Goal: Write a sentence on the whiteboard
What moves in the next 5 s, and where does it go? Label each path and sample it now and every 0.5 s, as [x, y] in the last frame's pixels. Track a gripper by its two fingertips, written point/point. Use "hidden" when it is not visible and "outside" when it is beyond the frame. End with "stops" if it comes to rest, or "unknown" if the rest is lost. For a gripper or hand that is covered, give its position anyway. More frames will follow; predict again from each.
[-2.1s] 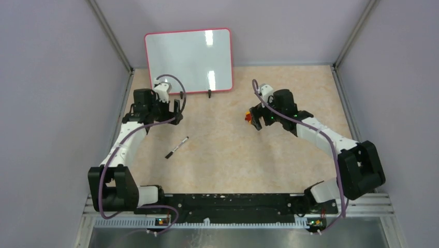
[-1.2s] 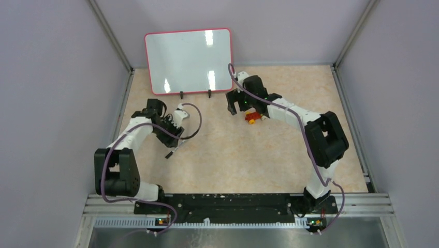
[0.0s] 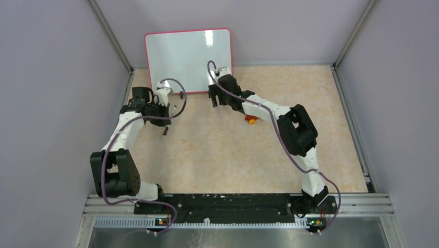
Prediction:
red-framed whiteboard: [189, 61] [189, 61] [189, 61] [193, 65] [203, 77] [216, 89] [221, 95] [226, 101] [231, 106] stops
white marker pen: [169, 121] [171, 113] [171, 112] [172, 111] [174, 109] [176, 105] [176, 104] [176, 102] [176, 100] stops
black marker cap: [165, 131] [169, 124] [169, 124] [170, 123] [172, 122] [174, 118] [174, 117] [175, 115] [175, 113] stops
colorful toy block car: [255, 116] [255, 116] [256, 115] [257, 114] hidden [259, 115] [264, 124] [269, 132] [273, 138] hidden hidden
robot's left gripper: [171, 123]/[171, 123] [171, 114]/[171, 114] [172, 113]/[172, 113] [171, 113]/[171, 113] [175, 112]/[175, 112] [177, 108]/[177, 108] [177, 105]/[177, 105] [177, 104]/[177, 104] [177, 102]/[177, 102] stops
robot's right gripper: [213, 100]/[228, 96] [206, 95]/[218, 93] [209, 95]/[215, 94] [212, 95]/[213, 95] [230, 110]/[230, 109] [243, 121]/[244, 121] [253, 132]/[254, 131] [256, 135]/[256, 135] [261, 141]/[261, 141] [269, 149]/[275, 144] [259, 143]/[267, 139]

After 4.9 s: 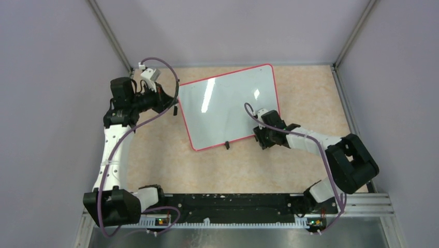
red-framed whiteboard: [231, 106] [230, 105] [230, 105] [233, 113] [237, 117] stops
white marker pen: [176, 98] [176, 98] [176, 97] [176, 97] [176, 94] [184, 92] [213, 101] [233, 115] [237, 117] [238, 113] [239, 105]
black marker cap: [175, 111] [175, 111] [175, 110] [175, 110] [174, 108] [181, 105] [206, 112] [223, 123] [226, 124] [226, 120] [226, 110]
colorful toy block car: hidden [273, 136] [273, 136] [278, 137] [283, 138] hidden [287, 136] stops
robot's left gripper: [177, 100]/[177, 100] [177, 100]/[177, 100] [177, 99]/[177, 99] [177, 99]/[177, 99] [176, 98]/[176, 98] [183, 91]/[183, 91] [216, 107]/[216, 107] [233, 118]/[233, 118] [236, 119]/[236, 119] [235, 115]/[237, 123] [227, 104]/[233, 121]
robot's right gripper: [261, 144]/[268, 140] [254, 136]/[262, 133] [258, 135]/[260, 134] [264, 140]/[266, 139] [270, 143]/[272, 142] [265, 147]/[277, 135] [250, 109]/[258, 98] [243, 111]/[247, 104] [238, 115]/[239, 113] [239, 114]/[239, 113] [245, 99]/[245, 98]

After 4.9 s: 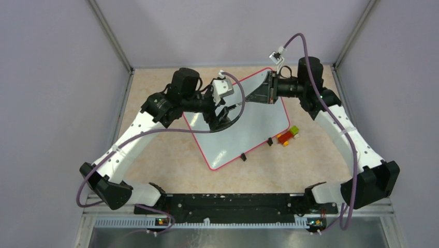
white marker pen: [238, 105] [242, 107] [243, 110] [242, 113] [242, 115] [243, 116] [243, 117] [244, 117] [250, 113] [257, 109] [260, 108]
black marker cap: [226, 110] [227, 113] [228, 114] [227, 117] [227, 118] [228, 119] [228, 120] [229, 120] [229, 120] [197, 120] [158, 120]
robot's left gripper: [226, 104]/[232, 122] [231, 109]/[235, 119] [234, 119]/[234, 119] [231, 121]/[231, 122] [232, 122]/[232, 123] [231, 124]/[231, 125] [232, 125]/[232, 126] [232, 126]/[232, 127] [235, 121]/[235, 122] [209, 114]/[209, 115] [157, 116]/[157, 116]
robot's right gripper: [246, 98]/[246, 98] [244, 103]/[244, 102] [244, 109]/[245, 107] [240, 118]/[241, 116] [237, 121]/[239, 117] [237, 118]/[238, 115] [237, 117]/[237, 116] [237, 118]/[238, 118] [243, 114]/[244, 113] [262, 97]/[262, 97] [260, 108]/[261, 107]

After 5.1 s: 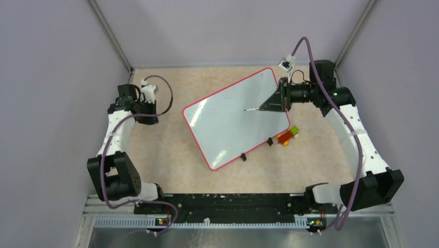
white marker pen: [261, 108] [260, 112] [259, 114] [258, 116] [256, 119] [255, 122] [256, 123] [256, 124] [256, 125] [253, 123] [237, 114]
black marker cap: [152, 121] [158, 131] [161, 136] [164, 140] stops
robot's left gripper: [157, 121]/[157, 121] [162, 136]/[163, 136] [163, 138]/[167, 139] [161, 132]/[169, 134] [162, 93]/[171, 95] [198, 98]/[202, 102] [202, 94]/[207, 98] [210, 98]/[212, 100] [220, 101]/[220, 101] [221, 99]/[224, 102] [196, 97]/[199, 100]
robot's right gripper: [260, 107]/[260, 107] [258, 113]/[258, 113] [257, 113]/[258, 113] [256, 114]/[256, 114] [253, 119]/[254, 118] [253, 121]/[254, 120] [254, 123]/[254, 122] [254, 123]/[254, 123] [254, 125]/[255, 124] [253, 123]/[253, 122] [233, 112]/[233, 111]

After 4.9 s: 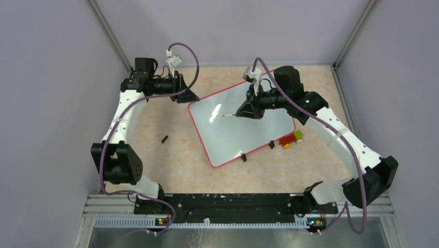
white marker pen: [239, 114] [223, 111] [220, 110] [220, 109] [220, 107] [221, 106] [220, 105] [215, 109] [216, 109] [220, 105] [220, 104]
robot's left gripper: [196, 96]/[199, 98] [195, 98]/[199, 100] [196, 101]/[196, 101] [196, 100]/[196, 100] [196, 100]/[196, 100] [196, 100]/[196, 100] [196, 100]/[196, 100] [198, 101]/[198, 101] [196, 100]/[198, 102] [194, 100]/[197, 101] [187, 96]/[190, 97]
robot's right gripper: [236, 113]/[237, 112] [219, 110]/[219, 109] [214, 109]/[215, 108] [213, 110]/[214, 109] [214, 106]/[215, 105] [215, 105]/[216, 104] [214, 104]/[214, 103] [208, 108]/[209, 107] [211, 108]/[211, 107] [214, 103]/[215, 102] [214, 103]/[215, 102]

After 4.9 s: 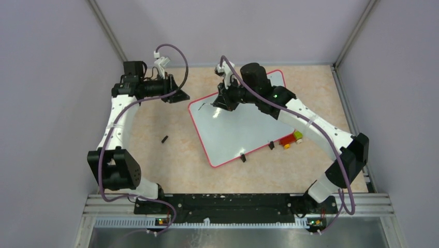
white marker pen: [220, 104] [221, 105] [221, 105] [221, 106] [219, 107] [215, 110] [215, 118] [221, 120] [222, 115] stops
robot's left gripper: [186, 95]/[190, 97] [193, 100]/[196, 101] [197, 102]/[197, 102] stops
robot's right gripper: [214, 103]/[215, 102] [215, 102]/[216, 101] [216, 104]/[217, 103] [215, 104]/[216, 103] [213, 105]/[214, 104] [210, 108]/[210, 107] [210, 117]/[211, 116] [216, 119]/[217, 118] [217, 114]/[217, 113] stops

